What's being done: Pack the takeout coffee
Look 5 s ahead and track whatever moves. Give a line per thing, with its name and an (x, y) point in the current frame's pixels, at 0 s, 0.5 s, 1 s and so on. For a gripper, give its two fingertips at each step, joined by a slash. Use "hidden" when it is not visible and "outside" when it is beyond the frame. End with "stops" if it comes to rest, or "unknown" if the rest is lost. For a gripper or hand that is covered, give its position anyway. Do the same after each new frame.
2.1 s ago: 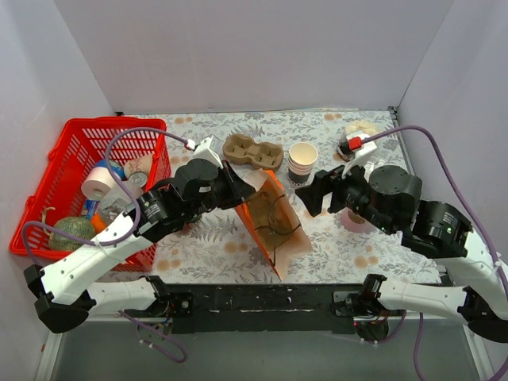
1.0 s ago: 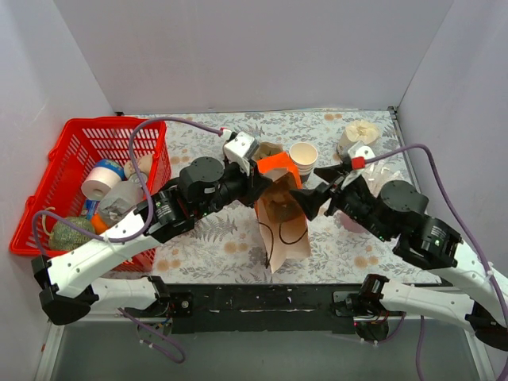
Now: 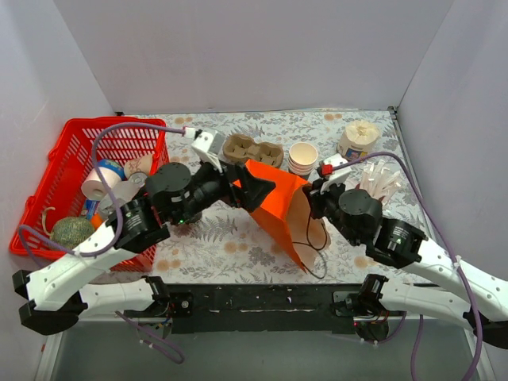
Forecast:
orange paper bag: (286, 213) (283, 213) (290, 216) (295, 223) (302, 226) (298, 229) stops
brown cardboard cup carrier: hidden (280, 223) (292, 234) (301, 238) (305, 233) (296, 230) (294, 233) stops
robot's left gripper: (248, 170)/(275, 183) (237, 168)/(266, 174) (248, 171)/(275, 181) (258, 180)/(286, 191) (272, 192)/(277, 193) (258, 198)/(259, 197) (255, 202)/(256, 202) stops
robot's right gripper: (304, 186)/(304, 186) (297, 186)/(297, 186) (296, 176)/(296, 176) (300, 191)/(300, 191) (294, 186)/(307, 179) (299, 168)/(319, 155) (272, 201)/(279, 193) (264, 215)/(270, 209) (268, 214)/(273, 207) (277, 205)/(284, 201) (303, 192)/(310, 189)

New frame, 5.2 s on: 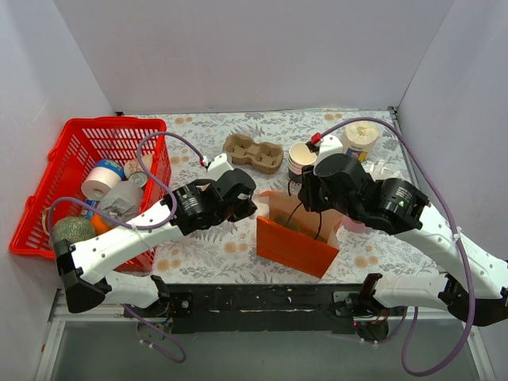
orange paper bag: (298, 233) (300, 233) (300, 233) (300, 233) (300, 231) (300, 230) (299, 227) (298, 228) (299, 226) (301, 221) (303, 223)
robot's left gripper: (253, 205)/(254, 205) (254, 205)/(255, 205) (254, 205)/(255, 205) (255, 205)/(256, 205) (257, 206)/(258, 205) (259, 205)/(260, 205) (256, 202)/(257, 202) (255, 199)/(256, 198) (260, 199)/(261, 199) stops
robot's right gripper: (299, 195)/(306, 192) (290, 192)/(306, 187) (293, 191)/(302, 189) (288, 221)/(293, 218) (282, 226)/(290, 223) (277, 226)/(283, 221) (283, 243)/(286, 240) (286, 238)/(292, 232) (268, 231)/(273, 226) (275, 239)/(281, 235) (274, 213)/(290, 205)

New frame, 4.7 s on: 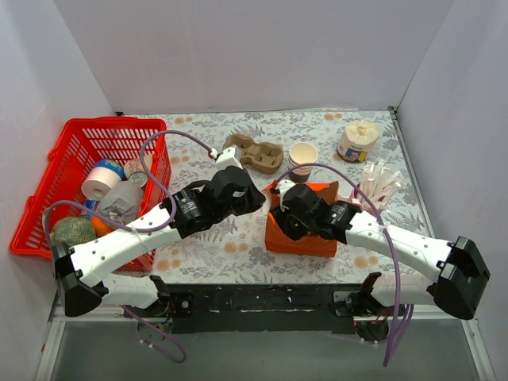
orange paper bag: (301, 220) (303, 225) (305, 230) (309, 228) (319, 212) (307, 214) (294, 215) (284, 225) (288, 215) (285, 216) (272, 236)
brown cardboard cup carrier: hidden hidden hidden (305, 229) (311, 214) (302, 214) (290, 213) (278, 221) (283, 211) (284, 217) (271, 237)
robot's left gripper: (263, 197)/(264, 197) (265, 199)/(266, 199) (266, 201)/(267, 200) (267, 200)/(268, 200) (284, 184)/(285, 184) (283, 187)/(284, 188) (263, 184)/(264, 184) (253, 185)/(254, 186) (258, 184)/(259, 184) (255, 187)/(257, 188) (221, 209)/(243, 214)
robot's right gripper: (275, 236)/(284, 230) (278, 211)/(295, 203) (284, 214)/(302, 207) (291, 213)/(309, 206) (315, 185)/(333, 173) (302, 190)/(320, 181) (287, 212)/(308, 212) (279, 225)/(290, 221) (283, 231)/(293, 211) (275, 253)/(274, 225) (272, 275)/(265, 251)

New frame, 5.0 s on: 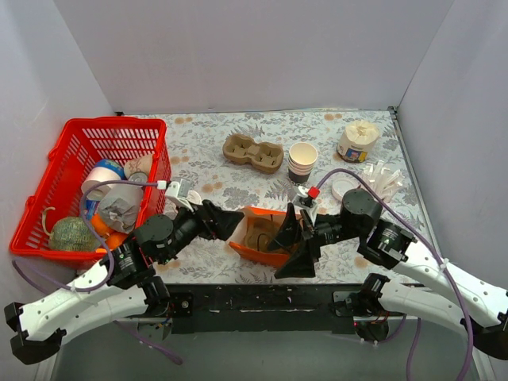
orange paper bag: (271, 236) (282, 236) (284, 235) (280, 230) (275, 225) (270, 220) (274, 219) (272, 216) (277, 209) (280, 205) (279, 204)
brown cardboard cup carrier: (270, 237) (279, 237) (283, 235) (279, 230) (274, 222) (268, 214) (270, 217) (269, 214) (274, 206) hidden hidden
robot's left gripper: (222, 208)/(244, 212) (225, 219)/(252, 220) (244, 218)/(249, 218) (243, 202)/(244, 202) (242, 194)/(243, 194) (236, 193)/(238, 192) (240, 189)/(242, 189) (242, 188)/(243, 188) (246, 185)/(247, 185) stops
robot's right gripper: (273, 273)/(266, 249) (263, 248)/(266, 225) (265, 230)/(280, 214) (278, 213)/(299, 208) (281, 206)/(295, 211) (269, 211)/(281, 224) (279, 234)/(287, 247) (246, 250)/(251, 256) (264, 268)/(262, 272) (273, 271)/(278, 275) (280, 276)/(281, 279)

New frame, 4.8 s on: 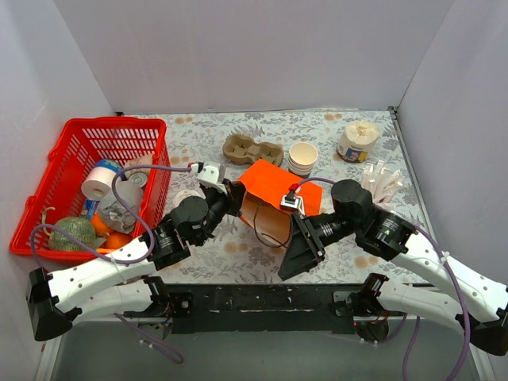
orange paper bag: (280, 204) (278, 204) (276, 205) (275, 209) (274, 210) (277, 221) (290, 235) (292, 239) (284, 234) (282, 237) (286, 226)
brown cardboard cup carrier: hidden hidden (277, 206) (273, 209) (271, 209) (273, 217) (288, 231) (294, 236) (288, 231) (286, 226) hidden
robot's left gripper: (245, 182)/(246, 182) (244, 186)/(245, 186) (238, 189)/(239, 189) (238, 193)/(239, 193) (237, 192)/(238, 192) (239, 195)/(240, 195) (264, 205)/(265, 206) (275, 210)/(275, 211) (275, 200)/(276, 201) (270, 195)/(271, 196) (263, 183)/(266, 185)
robot's right gripper: (278, 274)/(280, 277) (282, 275)/(284, 277) (286, 264)/(288, 258) (274, 252)/(282, 246) (295, 222)/(317, 211) (308, 213)/(327, 197) (293, 216)/(314, 196) (307, 210)/(327, 189) (305, 198)/(325, 178) (300, 195)/(322, 178) (299, 189)/(324, 175)

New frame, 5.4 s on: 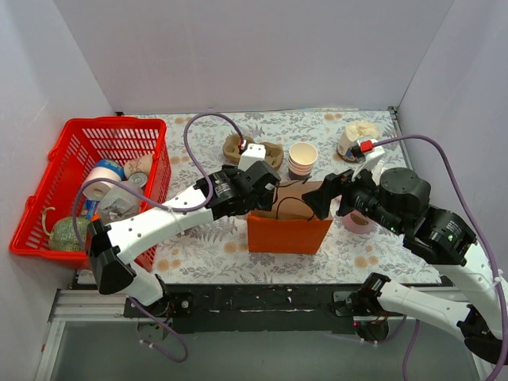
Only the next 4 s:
robot's left gripper: (235, 194)/(263, 198) (220, 218)/(251, 224) (237, 220)/(245, 222) (243, 222)/(244, 222) (233, 217)/(256, 223) (234, 200)/(267, 204) (219, 194)/(255, 193) (219, 189)/(254, 183) (184, 196)/(212, 181)
robot's right gripper: (303, 194)/(328, 182) (305, 199)/(330, 187) (309, 199)/(336, 188) (311, 200)/(337, 188) (309, 200)/(336, 188) (306, 198)/(333, 187) (299, 179)/(328, 169) (326, 125)/(356, 126) (330, 134)/(355, 134)

